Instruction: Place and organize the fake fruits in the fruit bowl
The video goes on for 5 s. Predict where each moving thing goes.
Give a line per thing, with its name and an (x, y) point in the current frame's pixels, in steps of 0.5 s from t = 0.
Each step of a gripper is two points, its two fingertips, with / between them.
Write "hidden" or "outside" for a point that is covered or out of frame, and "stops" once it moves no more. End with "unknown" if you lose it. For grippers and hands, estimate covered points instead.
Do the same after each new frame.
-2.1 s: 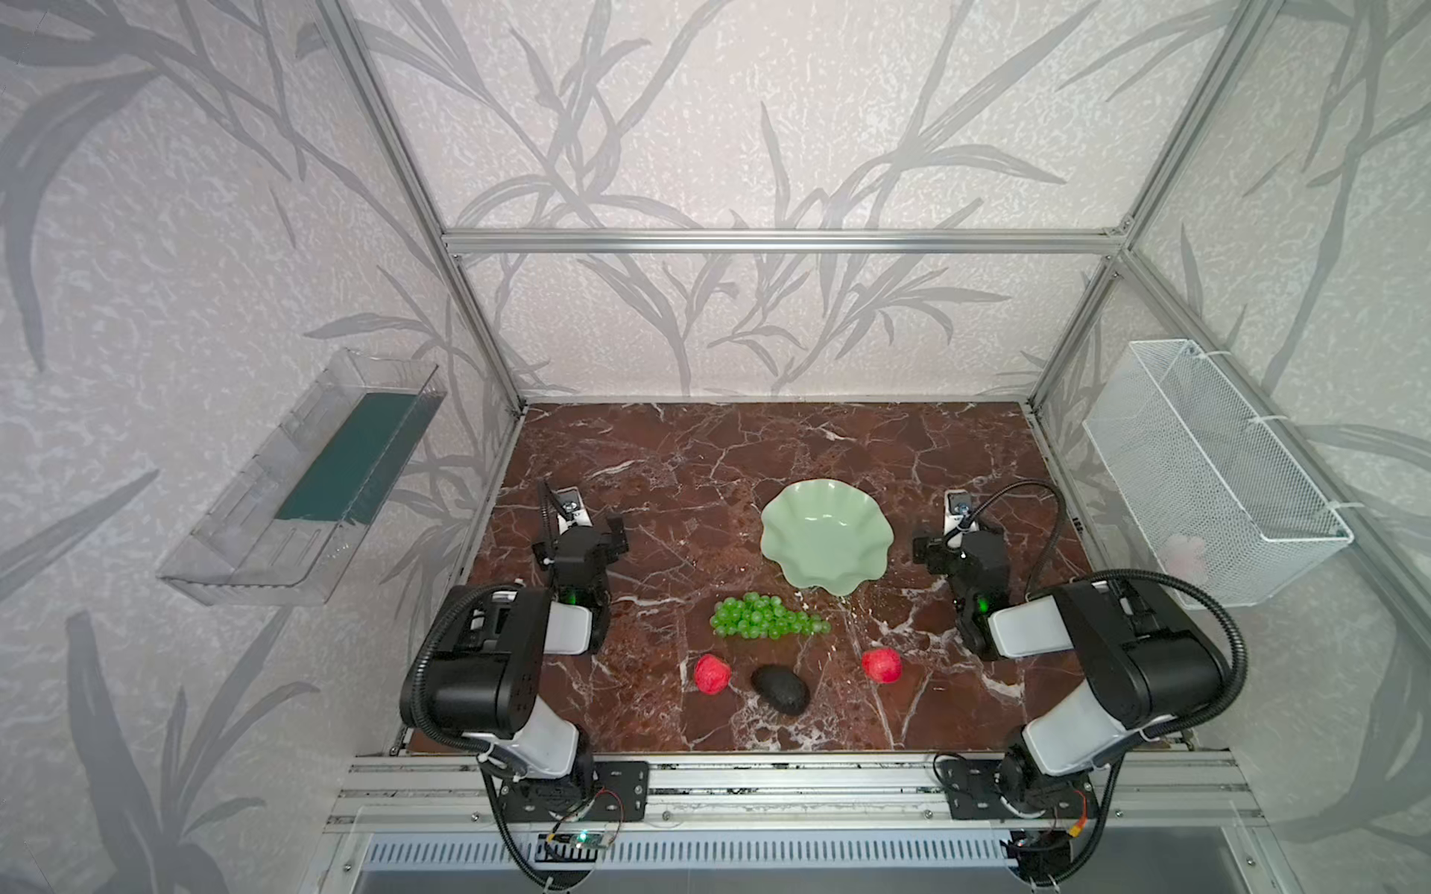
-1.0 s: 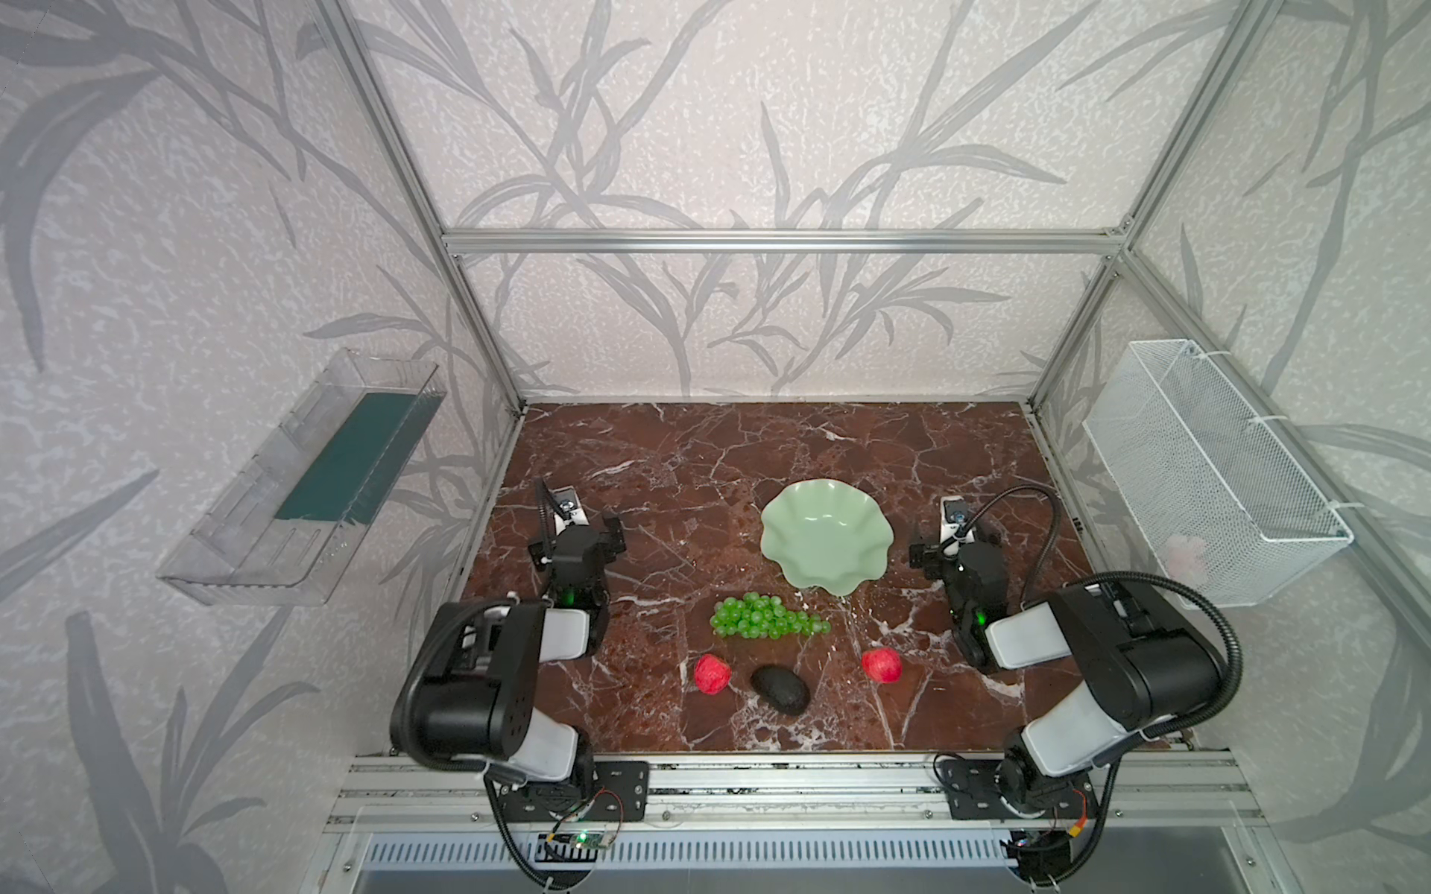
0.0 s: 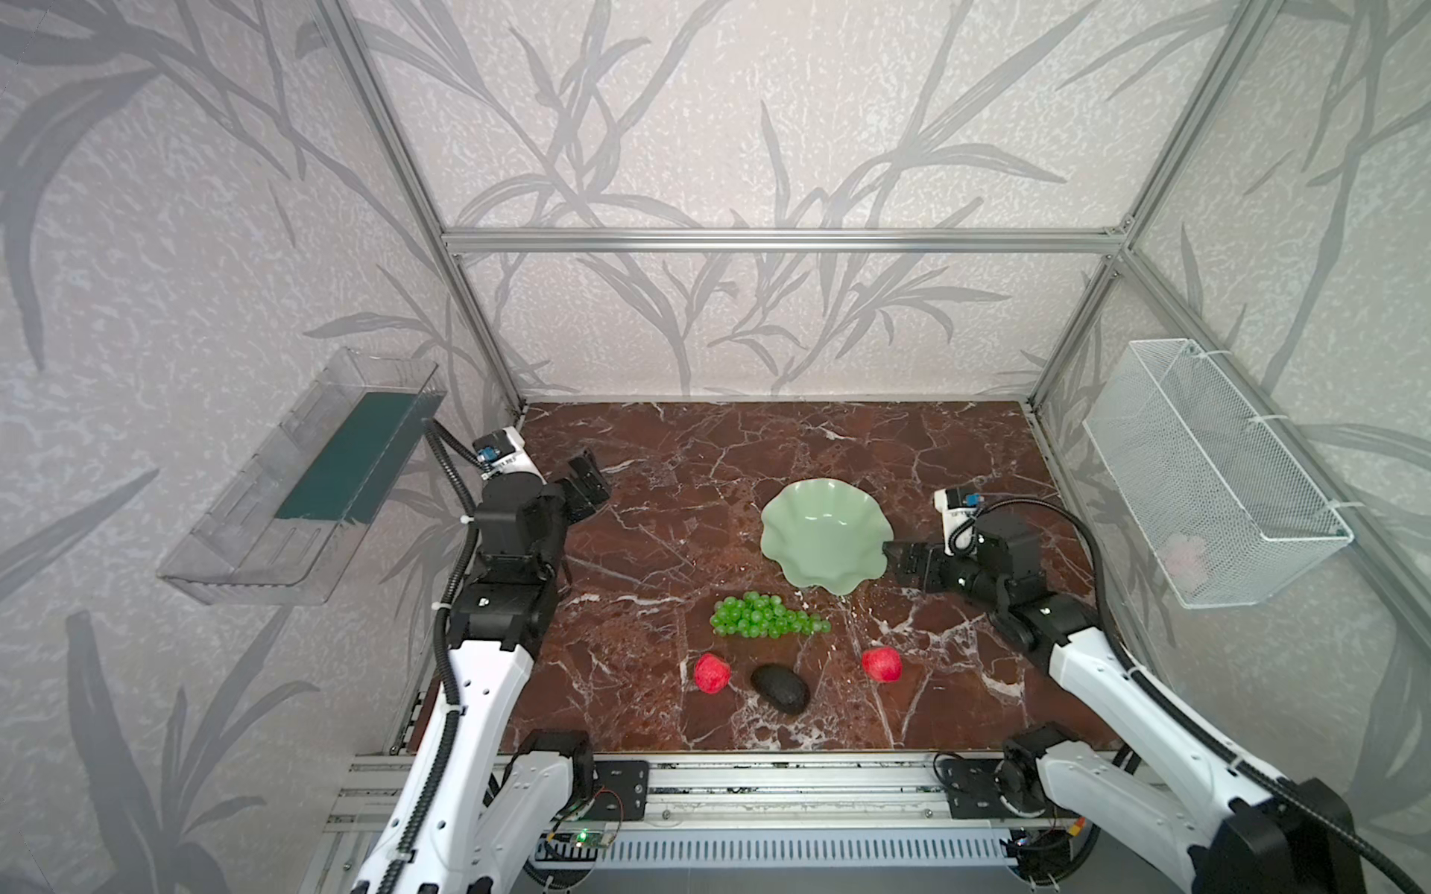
red apple: (881, 664) (881, 664) hidden (872, 606) (846, 568) (821, 530) hidden (805, 532) stops
robot's left gripper: (533, 478)/(588, 451) (530, 523)/(593, 503) (528, 526)/(591, 506) (527, 528)/(589, 508) (526, 531)/(588, 510) (523, 533)/(585, 511) (522, 534)/(583, 511) (526, 534)/(585, 511) (608, 566)/(656, 553) (667, 639)/(716, 638) (683, 671)/(733, 675)
robot's right gripper: (882, 547)/(925, 545) (858, 645)/(901, 637) (854, 662)/(894, 658) (862, 642)/(893, 638) (821, 550)/(851, 542) (804, 516)/(832, 508) (796, 518)/(824, 509) (791, 520)/(836, 506) (821, 506)/(873, 497) (836, 526)/(888, 522) (846, 530)/(899, 528)

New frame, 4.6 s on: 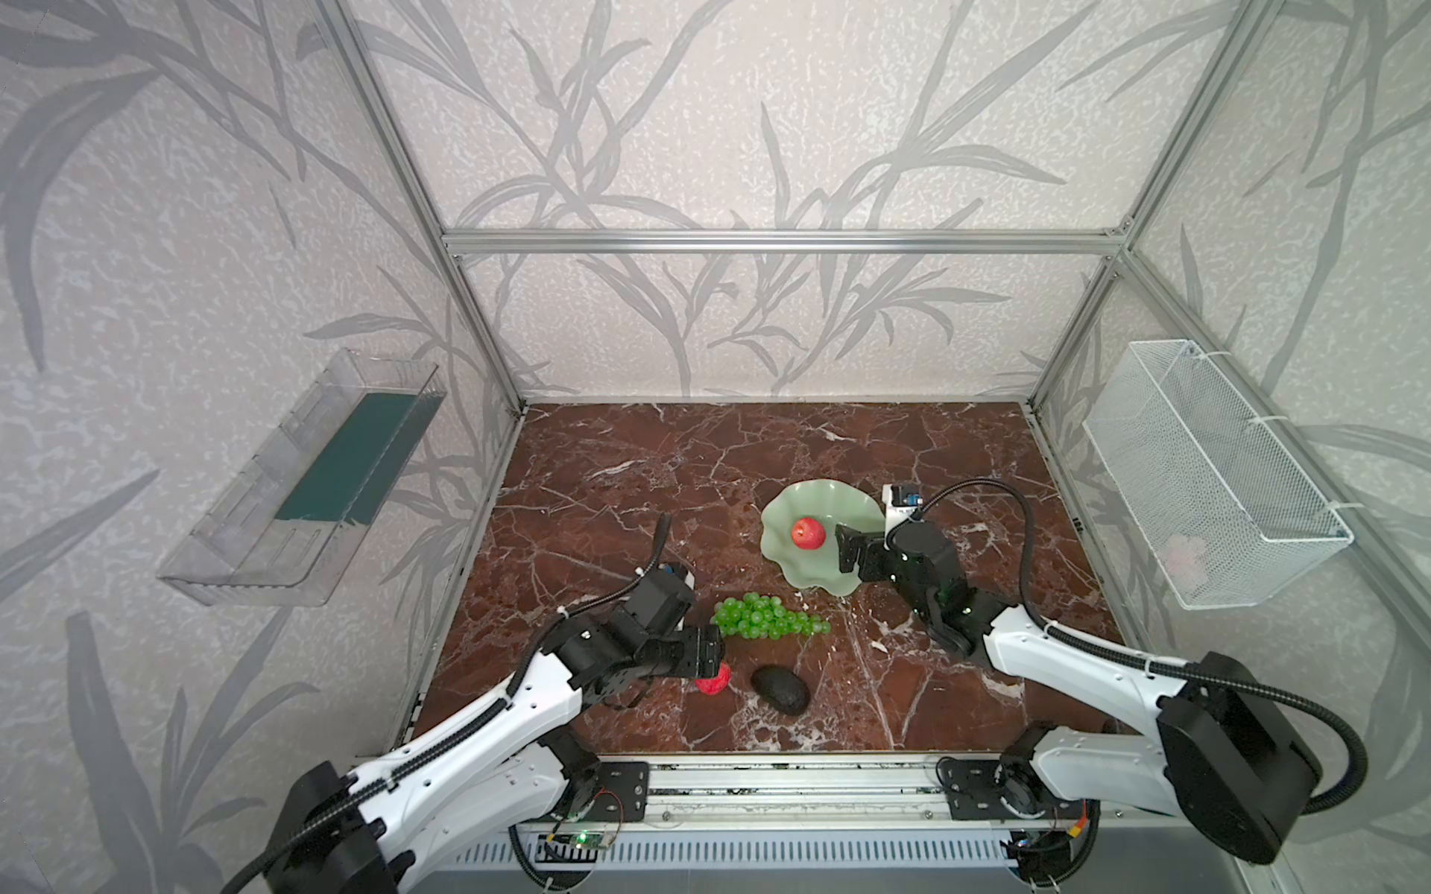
red apple: (711, 675) hidden hidden hidden (766, 546) (823, 503) hidden (838, 541) stops
robot's left gripper: (674, 647)/(724, 648) (683, 669)/(733, 674) (690, 671)/(728, 676) (699, 615)/(728, 620) (762, 531)/(789, 541) (829, 499)/(853, 509) (841, 507)/(866, 517) (837, 506)/(869, 518) (823, 476)/(858, 486) (673, 485)/(724, 485) (606, 517)/(661, 505)
robot's right gripper: (838, 527)/(890, 523) (848, 531)/(901, 529) (854, 531)/(906, 530) (856, 533)/(909, 532) (880, 531)/(934, 532) (907, 549)/(962, 553) (921, 554)/(979, 558) (925, 553)/(983, 557) (902, 554)/(956, 549) (819, 637)/(857, 604) (771, 695)/(798, 650)

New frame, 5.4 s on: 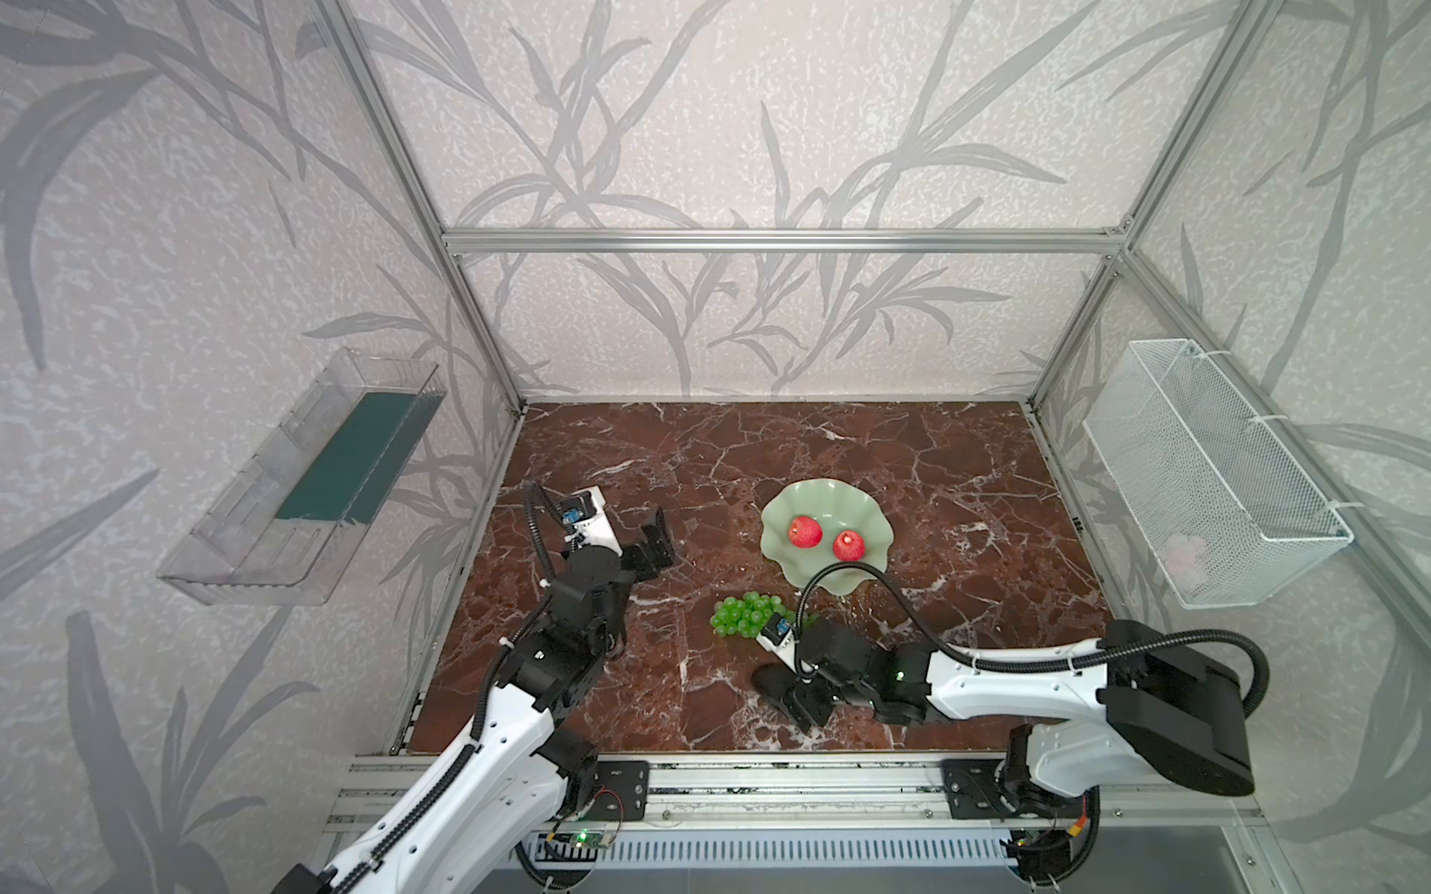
red apple: (847, 545) (847, 545) hidden (847, 548) (847, 548) (845, 550) (830, 556) (814, 558) (813, 556) (812, 554) hidden
dark avocado: (780, 686) (800, 650) (850, 542) (833, 503) (832, 503) (834, 507) (838, 518) stops
robot's right gripper: (768, 703)/(792, 663) (785, 675)/(804, 648) (844, 544)/(870, 528) (819, 503)/(840, 486) (817, 509)/(837, 493) (822, 514)/(842, 497) (820, 517)/(846, 497) (806, 528)/(837, 500) (752, 643)/(767, 590) (740, 637)/(759, 588) (734, 636)/(754, 593)

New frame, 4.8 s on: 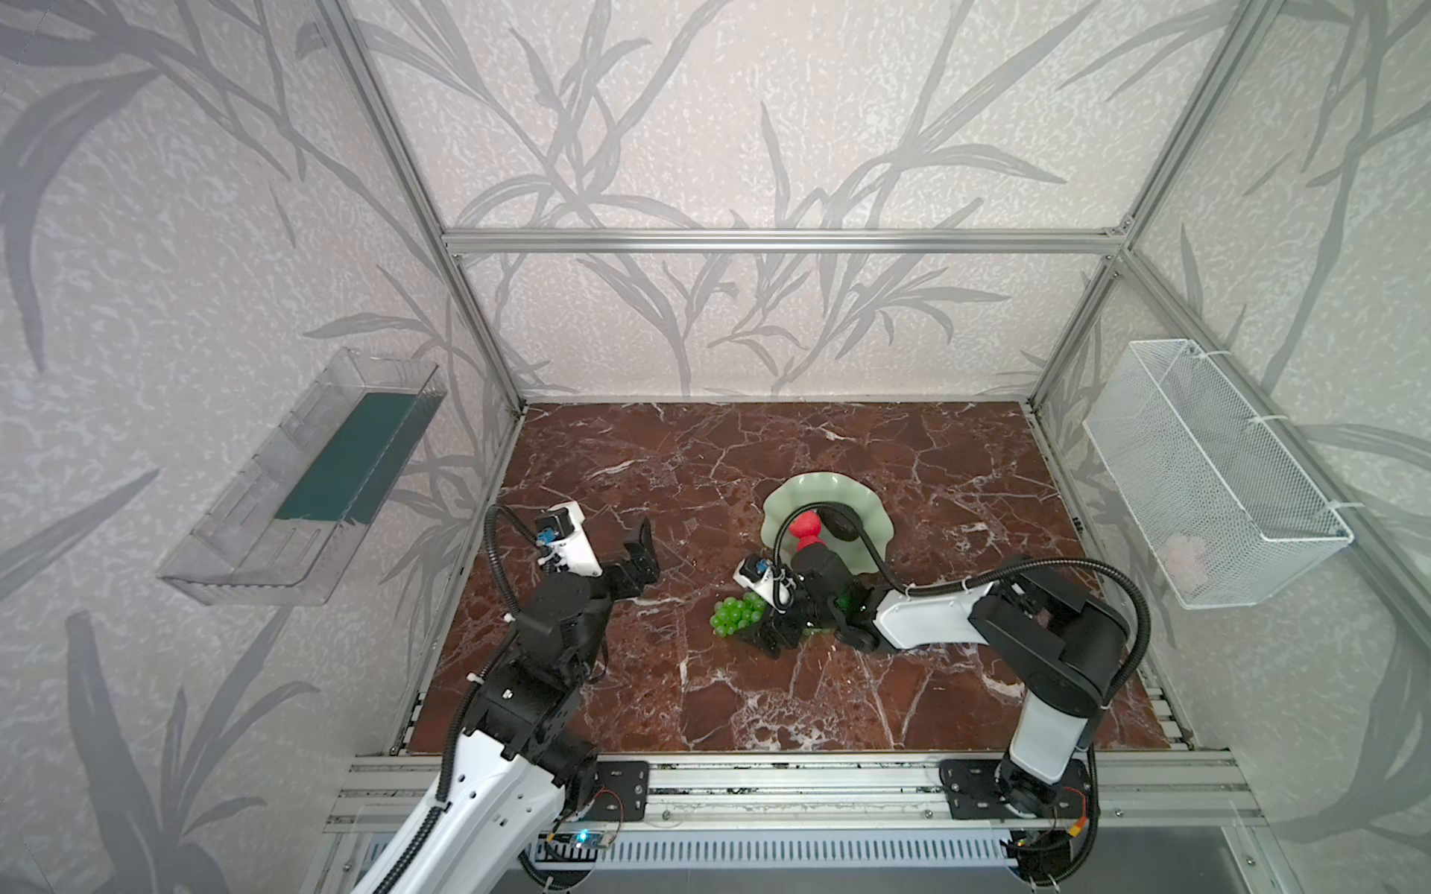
green grape bunch: (762, 617) (759, 617) (758, 620) (784, 578) (819, 528) (822, 539) (821, 547) stops
robot's left gripper: (589, 531)/(647, 520) (588, 531)/(646, 519) (587, 531)/(645, 520) (587, 533)/(645, 521) (586, 532)/(644, 521) (592, 531)/(650, 520) (592, 528)/(650, 517) (588, 524)/(647, 512) (558, 538)/(621, 523) (540, 548)/(597, 531) (543, 531)/(599, 515)
robot's right gripper: (735, 636)/(755, 590) (734, 632)/(749, 601) (734, 626)/(743, 608) (745, 597)/(754, 581) (802, 529)/(814, 514) (812, 539)/(823, 523) (803, 542)/(820, 516) (794, 544)/(825, 509) (877, 511)/(932, 493) (931, 535)/(990, 533) (917, 518)/(972, 512)

